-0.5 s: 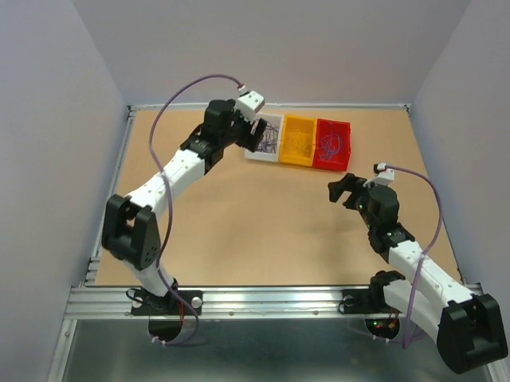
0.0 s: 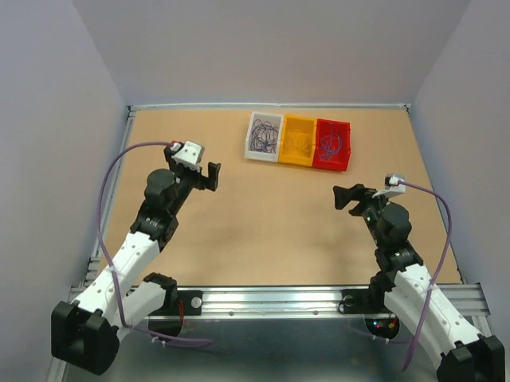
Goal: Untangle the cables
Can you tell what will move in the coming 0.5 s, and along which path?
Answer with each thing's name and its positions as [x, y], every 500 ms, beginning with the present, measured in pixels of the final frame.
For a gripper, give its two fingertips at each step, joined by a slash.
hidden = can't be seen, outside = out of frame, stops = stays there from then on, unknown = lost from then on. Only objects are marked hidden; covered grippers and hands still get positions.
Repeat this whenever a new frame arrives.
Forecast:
robot's left gripper: [193, 153]/[219, 163] [189, 162]/[216, 173]

